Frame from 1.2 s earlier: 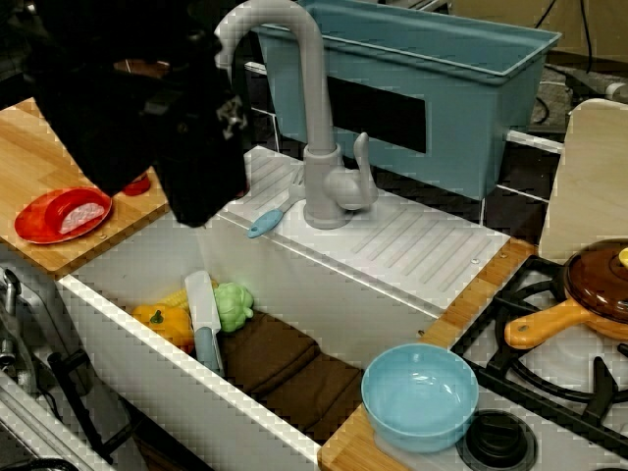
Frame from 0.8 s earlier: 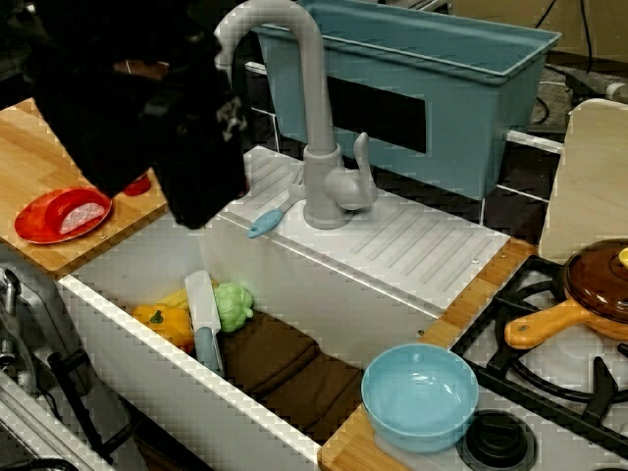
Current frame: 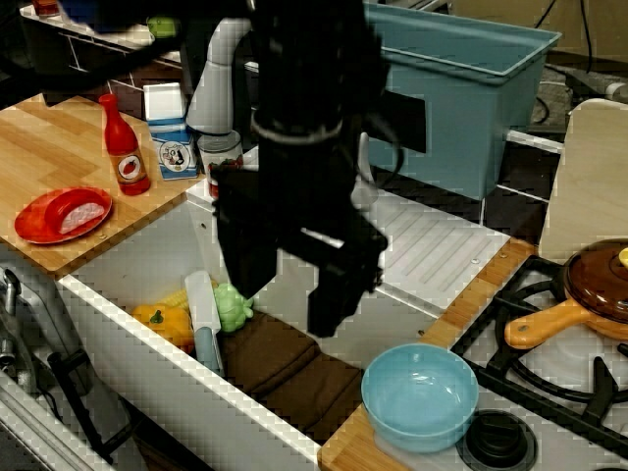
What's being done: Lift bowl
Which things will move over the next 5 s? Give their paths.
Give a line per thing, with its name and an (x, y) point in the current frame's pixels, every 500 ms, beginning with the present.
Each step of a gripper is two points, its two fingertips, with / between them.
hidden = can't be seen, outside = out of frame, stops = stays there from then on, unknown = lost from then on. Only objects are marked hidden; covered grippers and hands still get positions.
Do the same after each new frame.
light blue bowl: (420, 397) (420, 397) (420, 397) (420, 397) (420, 397) (420, 397) (415, 403) (406, 418) (398, 383) (389, 317) (401, 192)
black gripper: (245, 297)/(320, 336) (245, 319)/(316, 351) (283, 319)/(356, 344) (324, 316)/(397, 335) (331, 353)/(403, 374) (327, 391)/(399, 411) (330, 418)/(385, 433) (338, 427)/(366, 437) (325, 388)/(349, 397) (307, 324)/(332, 332) (306, 217)/(340, 223)

